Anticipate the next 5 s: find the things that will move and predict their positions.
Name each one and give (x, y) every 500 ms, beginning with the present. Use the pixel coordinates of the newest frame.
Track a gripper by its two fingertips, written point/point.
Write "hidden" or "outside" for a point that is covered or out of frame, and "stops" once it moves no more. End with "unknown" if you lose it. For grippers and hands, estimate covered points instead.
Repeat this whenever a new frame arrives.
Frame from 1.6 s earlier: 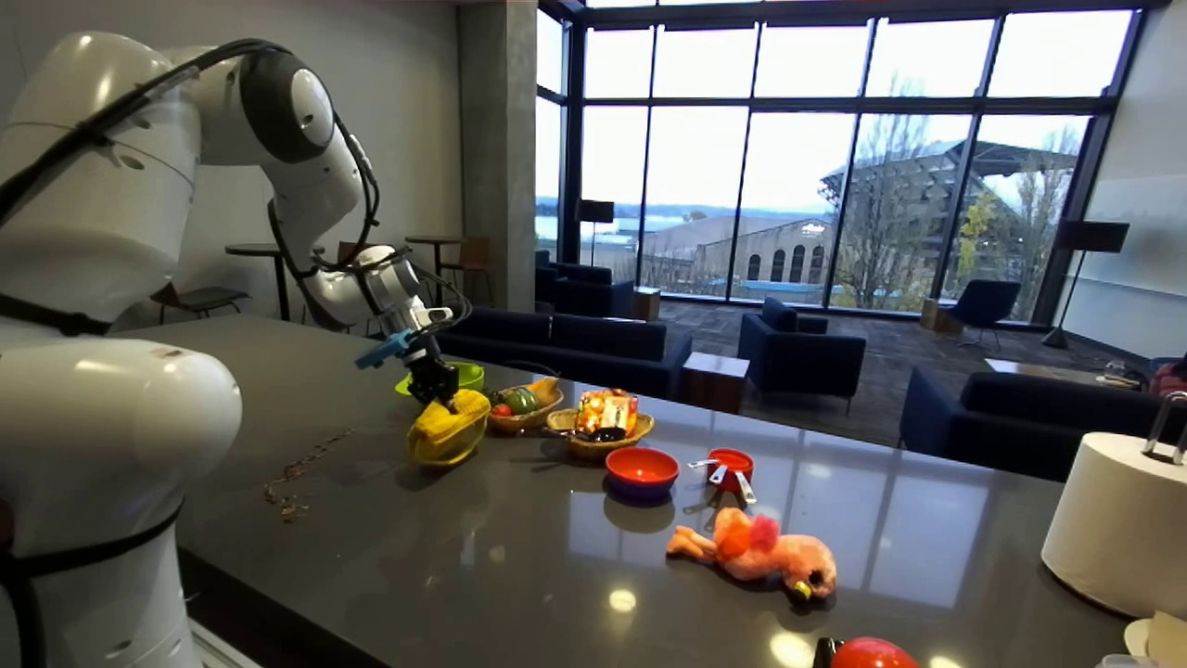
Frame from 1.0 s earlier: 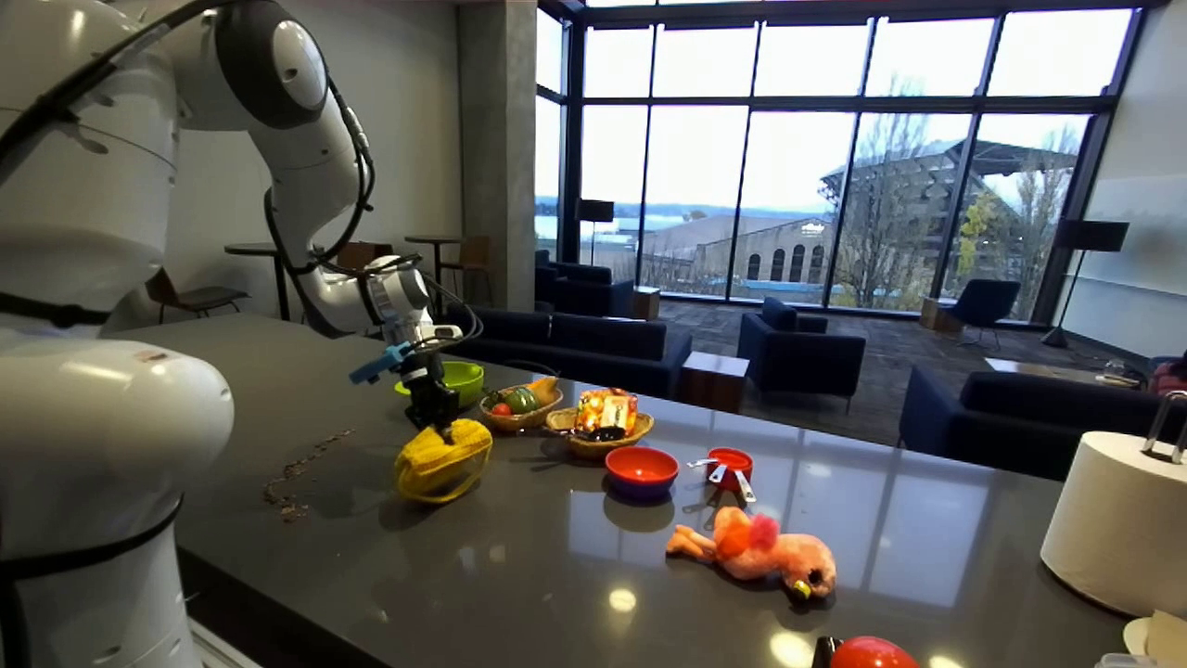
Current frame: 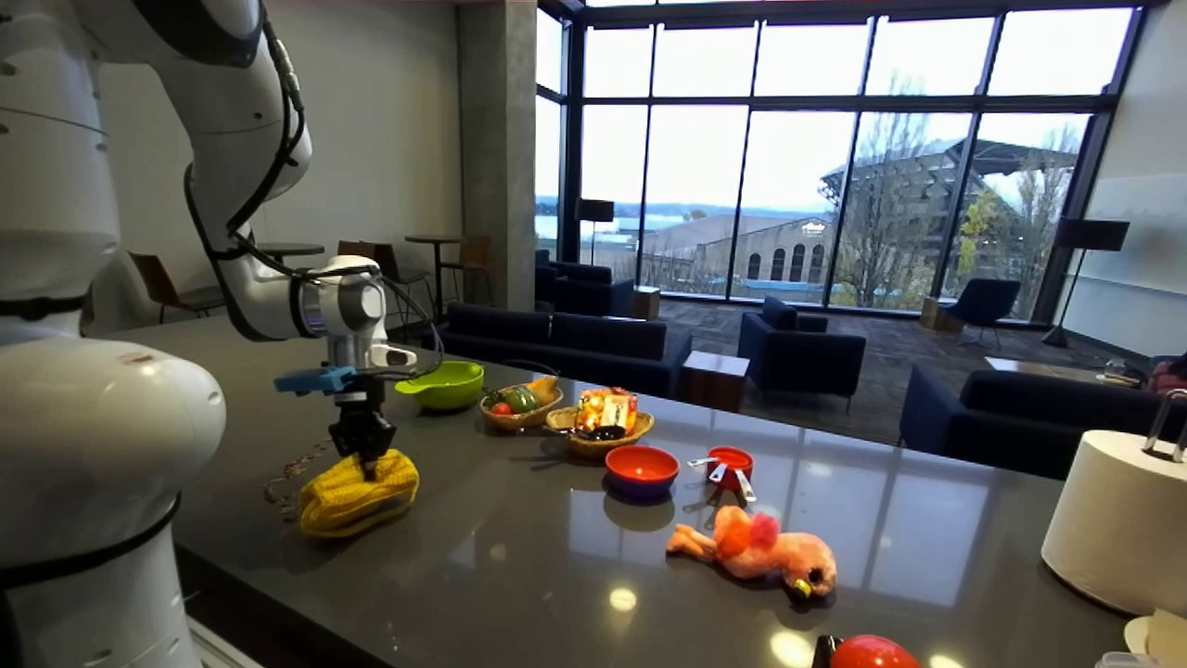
yellow knitted cloth: (358, 494) (334, 498) (309, 502) (282, 489) (292, 471) (312, 452) (332, 432) (362, 462) (338, 482) (302, 476) (287, 467)
thin brown beaded string: (295, 477) (291, 476) (286, 475) (274, 471) (271, 468) stops
gripper: (369, 484)/(363, 484) (353, 499)/(346, 498) (317, 496)/(311, 496) (287, 481)/(280, 480) (277, 468)/(270, 468) (308, 457)/(301, 456) (341, 424)/(335, 424) (374, 455)/(368, 455) (346, 484)/(340, 483) (306, 473)/(299, 473) (288, 461)/(282, 460)

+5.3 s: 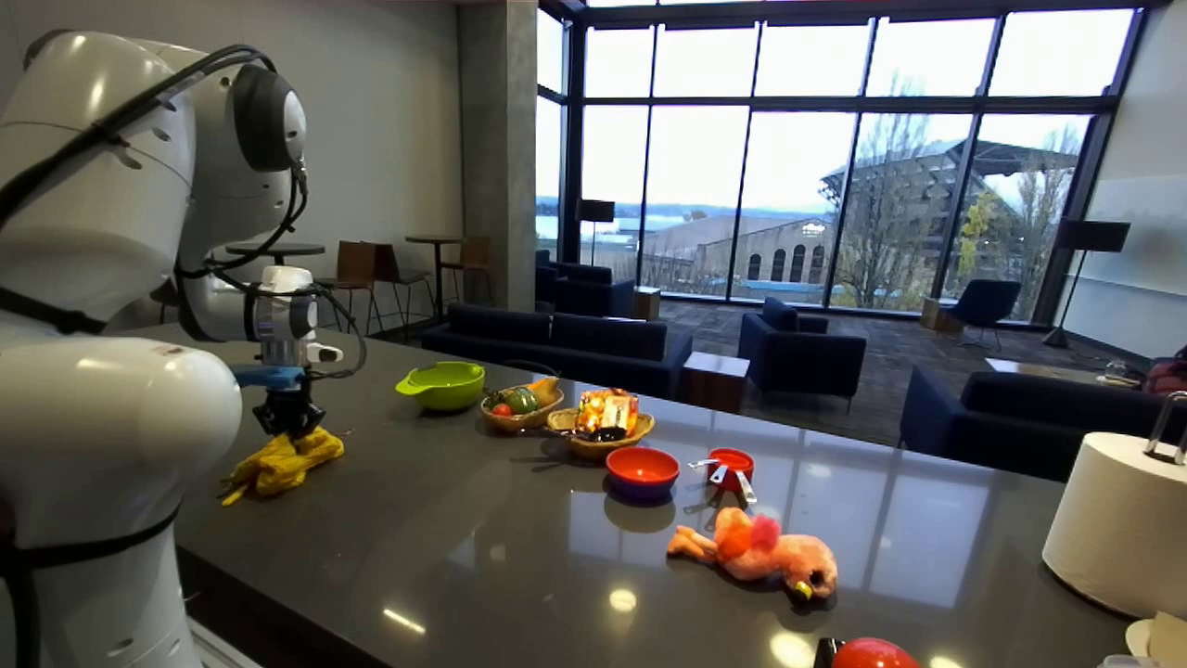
yellow knitted cloth: (286, 462) (320, 452) (355, 443) (362, 450) (365, 460) (333, 458) (307, 452) (339, 448) (369, 441) (394, 429) (412, 417)
gripper: (294, 456)/(288, 455) (334, 449)/(328, 449) (364, 435)/(358, 435) (384, 449)/(378, 450) (377, 463)/(372, 463) (344, 459)/(339, 459) (309, 454)/(304, 454) (333, 451)/(328, 452) (382, 435)/(378, 436) (400, 424)/(396, 425) (416, 410)/(412, 412)

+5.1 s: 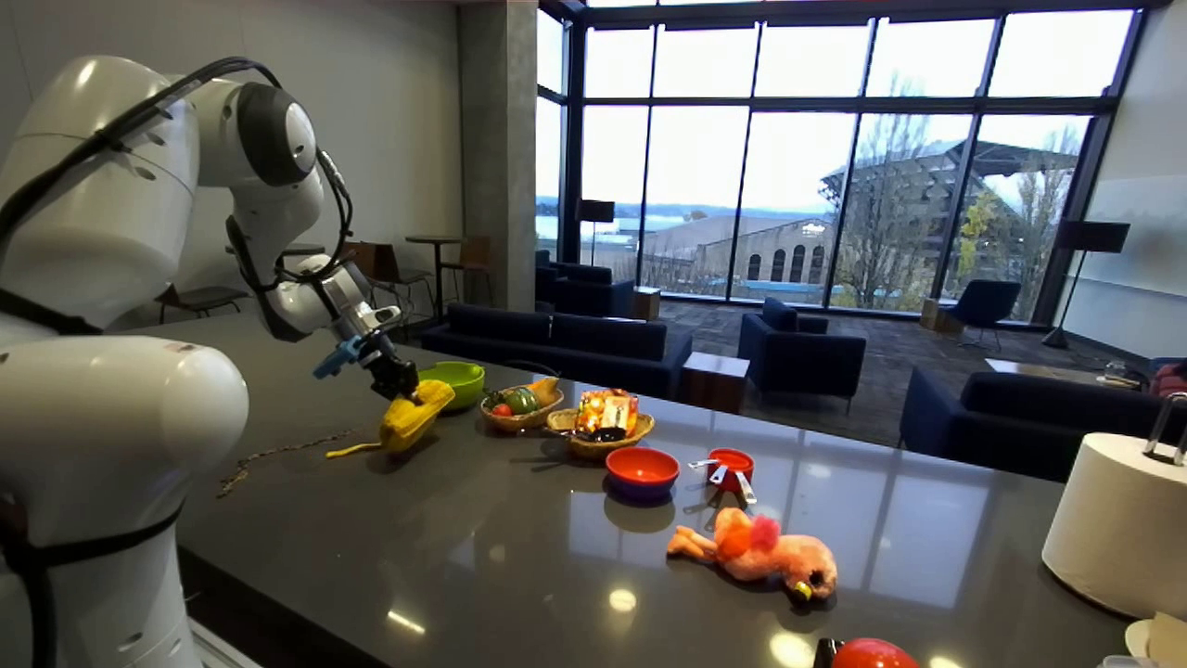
yellow knitted cloth: (415, 414) (432, 404) (454, 390) (493, 395) (543, 404) (593, 424) (615, 448) (619, 467) (622, 487) (625, 506) (628, 533)
gripper: (420, 407)/(416, 409) (436, 397)/(433, 399) (459, 386)/(455, 388) (493, 389)/(489, 390) (547, 399)/(544, 399) (601, 421)/(598, 420) (620, 451)/(617, 448) (621, 462)/(617, 458) (623, 483)/(620, 478) (630, 506)/(627, 502) (635, 535)/(633, 530)

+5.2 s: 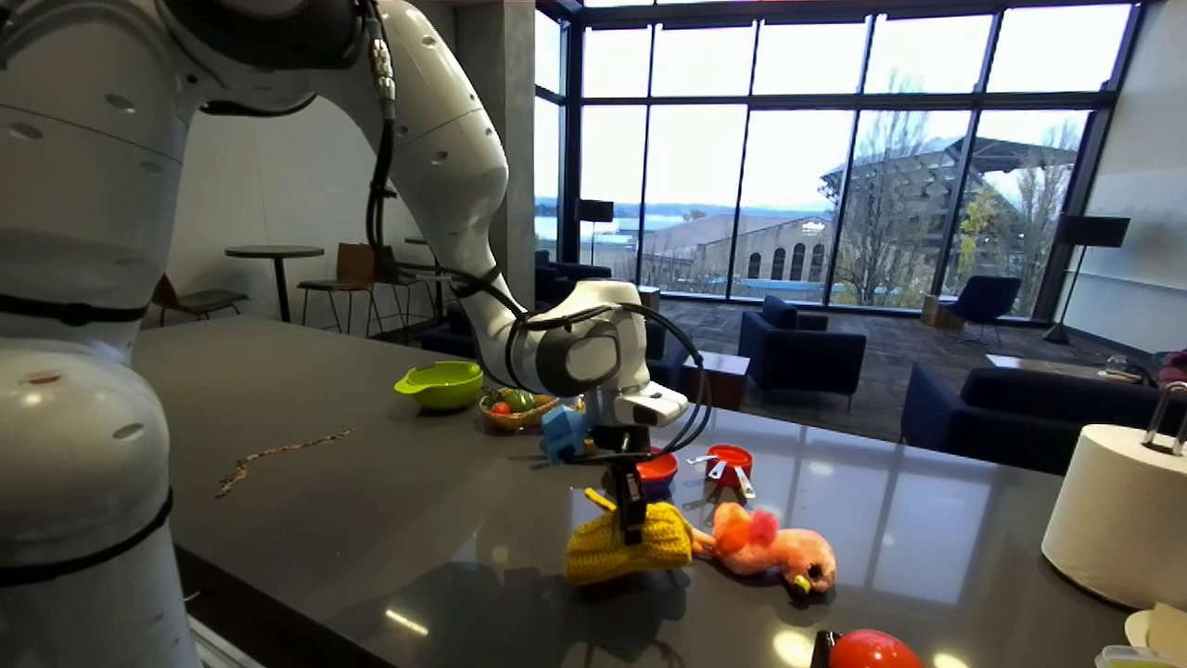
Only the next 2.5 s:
yellow knitted cloth: (629, 544) (631, 554) (634, 575) stops
gripper: (635, 544)/(633, 538) (638, 553)/(635, 544) (633, 541)/(623, 516) (594, 494)/(578, 468) (550, 460)/(528, 441) (520, 439)/(490, 427)

